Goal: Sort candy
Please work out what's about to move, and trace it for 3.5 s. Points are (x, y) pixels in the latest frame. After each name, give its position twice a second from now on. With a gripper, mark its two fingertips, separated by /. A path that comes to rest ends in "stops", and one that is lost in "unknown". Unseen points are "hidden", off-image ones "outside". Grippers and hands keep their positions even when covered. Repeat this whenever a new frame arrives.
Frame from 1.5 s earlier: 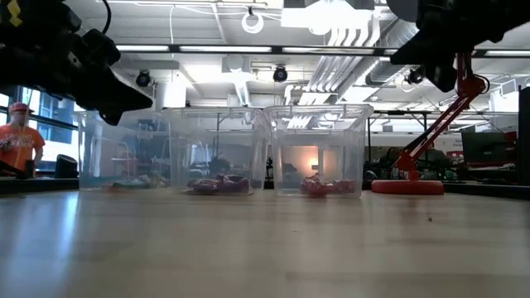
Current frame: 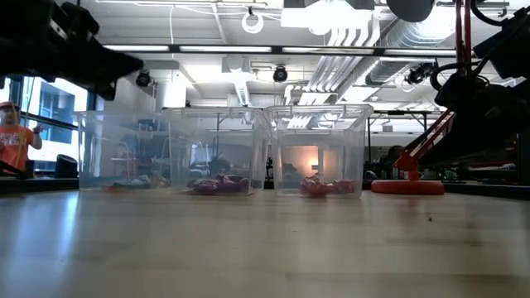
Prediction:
robot's left gripper: (145, 72)/(145, 72) (135, 74)/(135, 74) stops
robot's right gripper: (418, 164)/(418, 164) (415, 150)/(415, 150) (414, 67)/(414, 67) stops

